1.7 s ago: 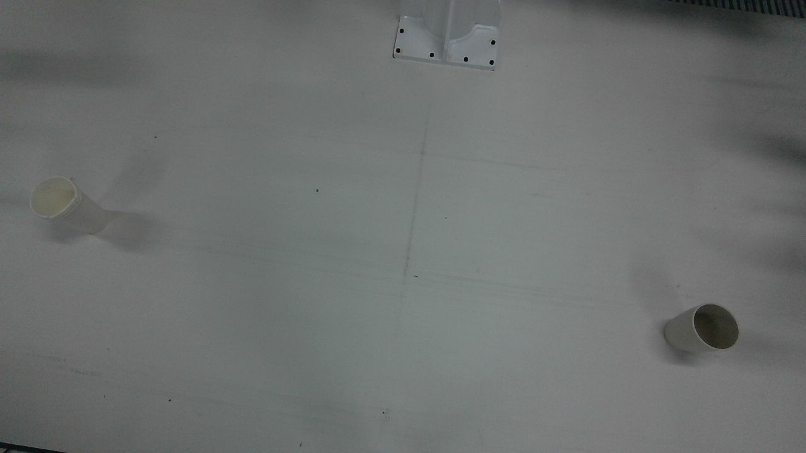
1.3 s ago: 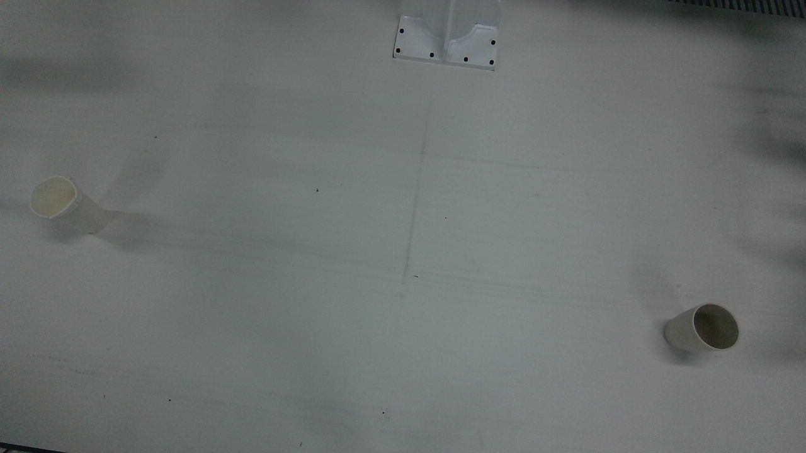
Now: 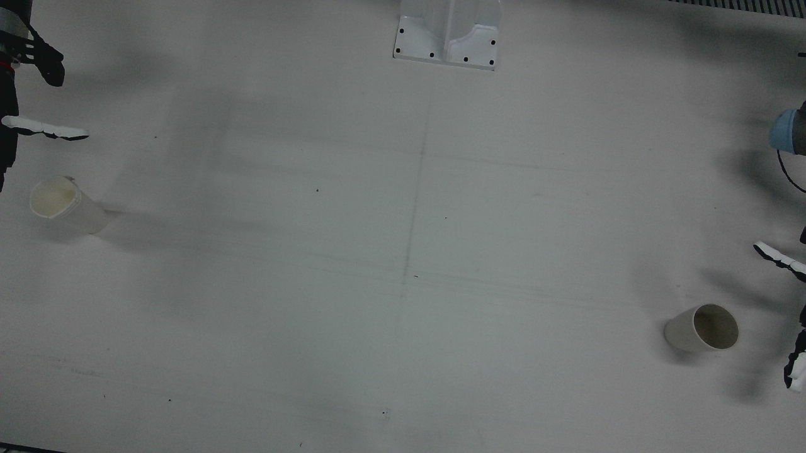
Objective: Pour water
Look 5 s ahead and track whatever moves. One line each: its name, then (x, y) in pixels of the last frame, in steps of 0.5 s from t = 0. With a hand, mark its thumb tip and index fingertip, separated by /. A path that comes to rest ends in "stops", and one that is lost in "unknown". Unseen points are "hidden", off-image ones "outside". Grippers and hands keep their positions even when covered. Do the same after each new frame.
grayish paper cup: (701, 328) (701, 328) (701, 328) (701, 328) (701, 328) (701, 328) (703, 327) (708, 321) (715, 322) (717, 319) (711, 312)
left robot hand: (88, 135)/(0, 204) (40, 116)/(0, 188) outside outside outside outside outside outside outside outside outside
right robot hand: (754, 244)/(792, 389) (746, 245)/(775, 394) (732, 251)/(761, 399) (713, 260)/(749, 403) (702, 267)/(728, 392) (690, 274)/(706, 382) (681, 281)/(689, 366) (679, 291)/(692, 337) (681, 306)/(692, 336) (679, 311)/(690, 332) (674, 303)/(682, 325)

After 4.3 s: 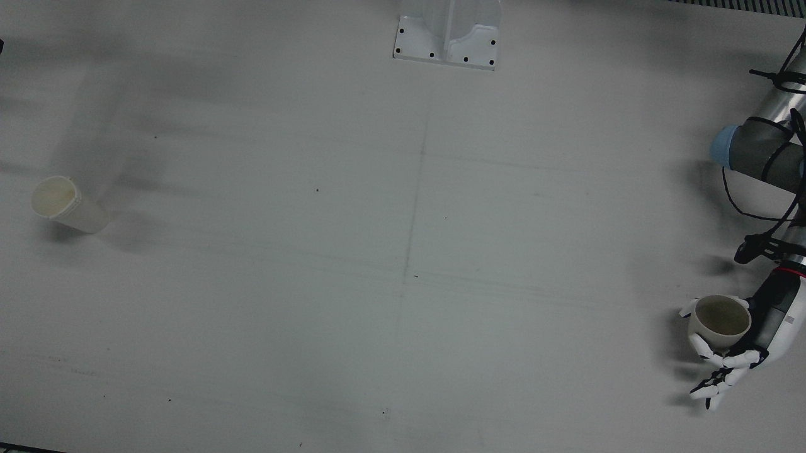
white paper cup: (68, 205) (68, 205) (68, 205) (68, 205) (68, 205) (66, 205) (62, 204) (31, 187) hidden hidden hidden
grayish paper cup: (719, 322) (713, 315) (707, 308) (705, 304) (707, 304) (709, 303) (712, 301) (707, 297) (647, 279) (548, 253) (477, 233)
left robot hand: outside outside outside (69, 166)/(4, 245) (94, 179)/(12, 259) (106, 192)/(29, 260) (95, 203)/(61, 240) (65, 188)/(38, 228) outside outside outside
right robot hand: (681, 315)/(693, 335) (676, 307)/(685, 328) (671, 299)/(678, 321) (669, 294)/(675, 317) (670, 294)/(677, 317) (673, 294)/(680, 317) (677, 292)/(683, 315) (670, 289)/(677, 310) (623, 268)/(616, 291) (549, 234)/(519, 263) (492, 210)/(450, 242)

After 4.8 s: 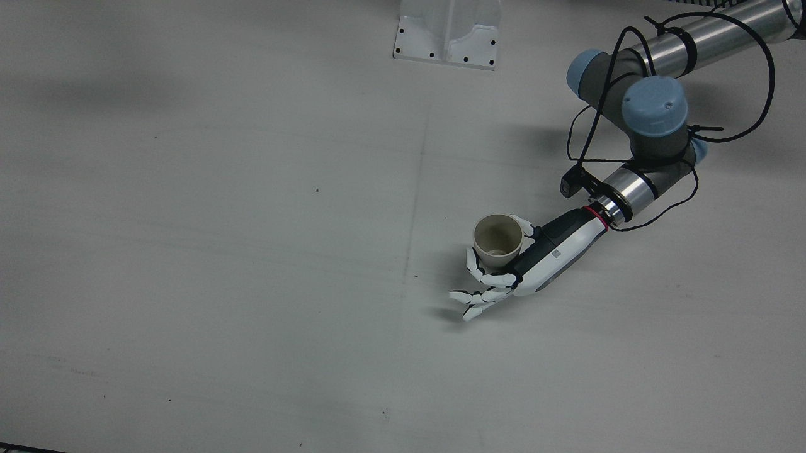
white paper cup: hidden hidden hidden (217, 133) (90, 118) (9, 108) hidden hidden hidden hidden hidden
grayish paper cup: (497, 240) (457, 226) (416, 212) (414, 207) (461, 213) (527, 227) (624, 256) (699, 281) (711, 294) (724, 305) (737, 312)
left robot hand: outside outside outside (215, 123)/(223, 173) (104, 132)/(102, 165) (33, 138)/(25, 160) outside outside outside outside outside
right robot hand: (511, 218)/(470, 249) (471, 203)/(429, 234) (431, 188)/(389, 219) (430, 182)/(387, 213) (477, 188)/(433, 218) (533, 204)/(497, 233) (606, 240)/(594, 264) (662, 269)/(668, 291) (675, 282)/(683, 304) (688, 293)/(697, 315) (699, 301)/(709, 322)

